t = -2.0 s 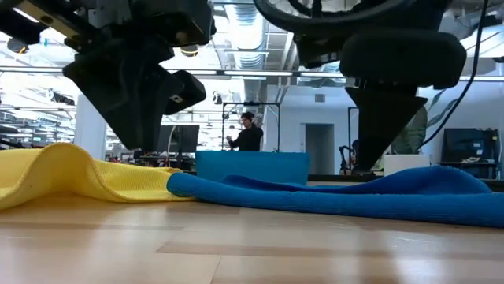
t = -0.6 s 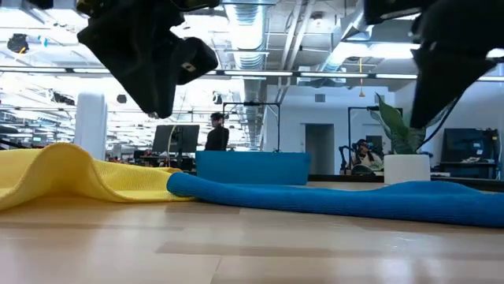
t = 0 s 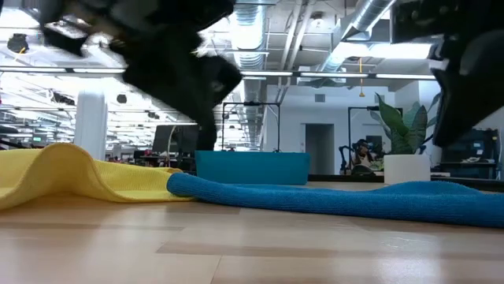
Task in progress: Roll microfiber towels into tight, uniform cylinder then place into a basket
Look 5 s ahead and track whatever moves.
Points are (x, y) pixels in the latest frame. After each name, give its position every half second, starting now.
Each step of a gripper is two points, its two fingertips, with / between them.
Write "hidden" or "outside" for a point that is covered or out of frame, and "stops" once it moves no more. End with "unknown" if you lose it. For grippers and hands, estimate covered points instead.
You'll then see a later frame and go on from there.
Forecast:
blue microfiber towel: (354, 200) (354, 200) (354, 200) (356, 200) (360, 199) (364, 198) (365, 198) (365, 198) (342, 197) (315, 199) (315, 199)
yellow microfiber towel: (72, 177) (72, 177) (72, 177) (80, 179) (83, 180) stops
left gripper: (202, 148)/(209, 148) (243, 140)/(248, 136) (252, 174)/(257, 171) (252, 188)/(260, 185) (273, 174)/(279, 171) (299, 154)/(304, 151) (340, 154)/(346, 151) (336, 196)/(343, 192) (293, 192)/(306, 189) (202, 148)/(209, 144) (176, 142)/(183, 137)
right gripper: (441, 147)/(435, 143) (423, 135)/(417, 130) (416, 177)/(411, 174) (423, 190)/(415, 188) (422, 171)/(414, 168) (417, 146)/(410, 140) (395, 74)/(390, 71) (358, 44)/(354, 41) (357, 43)/(352, 39) (355, 43)/(350, 39) (351, 40)/(346, 36)

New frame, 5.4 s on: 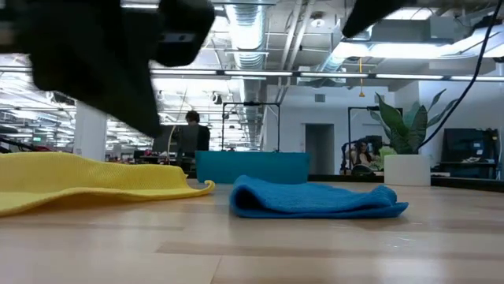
blue microfiber towel: (315, 199) (315, 199) (315, 199) (315, 200) (315, 200) (316, 200) (327, 198) (330, 158) (328, 136) (327, 149) (334, 171)
left gripper: (154, 136)/(160, 131) (175, 121)/(199, 115) (211, 163)/(235, 148) (228, 199)/(254, 178) (237, 218)/(259, 197) (245, 215)/(254, 204) (243, 193)/(251, 185) (217, 129)/(226, 122) (217, 82)/(225, 76) (244, 88)/(252, 82) (265, 125)/(272, 120)
right gripper: (348, 37)/(343, 33) (408, 123)/(382, 111) (404, 168)/(372, 150) (396, 181)/(364, 162) (400, 215)/(366, 191) (392, 215)/(379, 201) (406, 213)/(396, 200) (414, 116)/(403, 106) (410, 60)/(400, 52) (403, 88)/(394, 82) (403, 139)/(395, 133)

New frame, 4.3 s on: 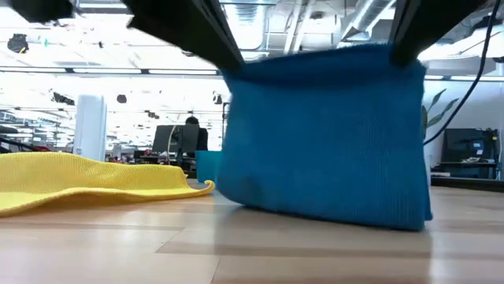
blue microfiber towel: (324, 139) (331, 161) (337, 183) (349, 187) (360, 192) (367, 194) stops
left gripper: (234, 71)/(242, 65) (255, 108)/(263, 102) (276, 144)/(283, 140) (259, 133)/(268, 130) (242, 122)/(252, 121) (222, 115)/(233, 116) (198, 134)/(211, 133) (208, 142)/(219, 136) (254, 133)/(262, 128) (272, 172)/(279, 166) (278, 184)/(288, 177)
right gripper: (402, 64)/(394, 58) (403, 115)/(395, 109) (403, 166)/(395, 160) (413, 170)/(405, 164) (423, 174)/(415, 169) (435, 176)/(423, 166) (440, 138)/(422, 127) (412, 84)/(399, 80) (362, 106)/(355, 101) (336, 147)/(330, 142) (342, 171)/(336, 166)

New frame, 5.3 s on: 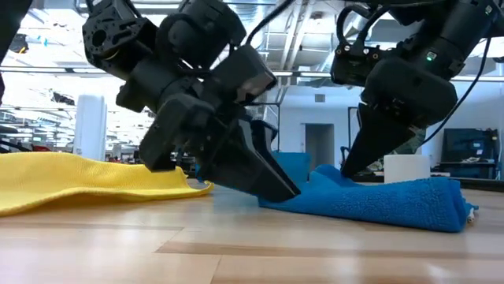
blue microfiber towel: (367, 199) (364, 199) (358, 199) (353, 199) (354, 199) (355, 199) (356, 199) (340, 195) (342, 195) stops
left gripper: (287, 200)/(298, 193) (285, 201)/(296, 195) (281, 194)/(290, 189) (276, 188)/(283, 183) (291, 185)/(298, 179) (305, 182)/(312, 176) (319, 189)/(325, 185) (297, 174)/(305, 170) (297, 160)/(304, 155) (287, 170)/(294, 165) (276, 181)/(283, 175)
right gripper: (347, 178)/(342, 174) (369, 188)/(361, 185) (352, 189)/(344, 185) (335, 190)/(327, 186) (351, 157)/(344, 153) (367, 124)/(361, 119) (376, 109)/(370, 104) (392, 110)/(385, 106) (411, 123)/(403, 118) (408, 158)/(399, 152) (405, 192)/(395, 187)

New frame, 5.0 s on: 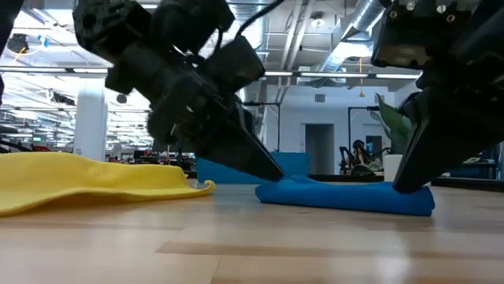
left gripper: (276, 181)/(283, 175) (284, 191)/(291, 186) (270, 160)/(277, 156) (254, 120)/(261, 114) (249, 90)/(256, 83) (266, 92)/(273, 84) (285, 163)/(297, 146) (294, 210)/(300, 188) (292, 207)/(298, 187) (291, 204)/(295, 196) (298, 207)/(303, 198)
right gripper: (405, 192)/(395, 187) (422, 200)/(412, 195) (413, 193)/(405, 189) (416, 158)/(407, 153) (431, 120)/(421, 114) (436, 138)/(420, 129) (444, 179)/(421, 166) (436, 196)/(413, 180) (439, 200)/(414, 185) (428, 211)/(409, 192) (428, 211)/(420, 198)

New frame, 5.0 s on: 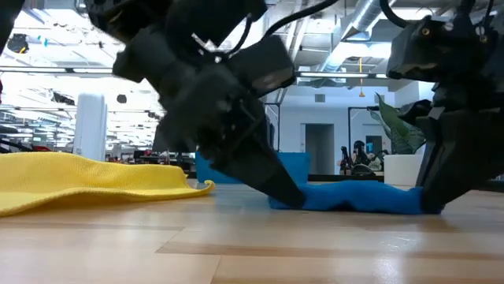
blue microfiber towel: (354, 196) (351, 202) (348, 207) (336, 206) (329, 205) (329, 204) (329, 204) (329, 204) (330, 203) (331, 203) (321, 200)
left gripper: (298, 207)/(303, 198) (275, 207)/(282, 196) (253, 208)/(261, 194) (238, 211)/(248, 193) (217, 210)/(232, 188) (160, 187)/(180, 189) (202, 128)/(233, 133) (243, 206)/(264, 203) (263, 200)/(280, 194) (271, 204)/(280, 194) (266, 204)/(271, 196)
right gripper: (428, 211)/(420, 198) (443, 213)/(432, 198) (457, 215)/(443, 197) (444, 213)/(433, 197) (434, 212)/(426, 196) (432, 212)/(424, 196) (432, 212)/(424, 196) (432, 212)/(424, 196) (431, 212)/(424, 196) (414, 211)/(410, 196) (406, 204)/(413, 194)

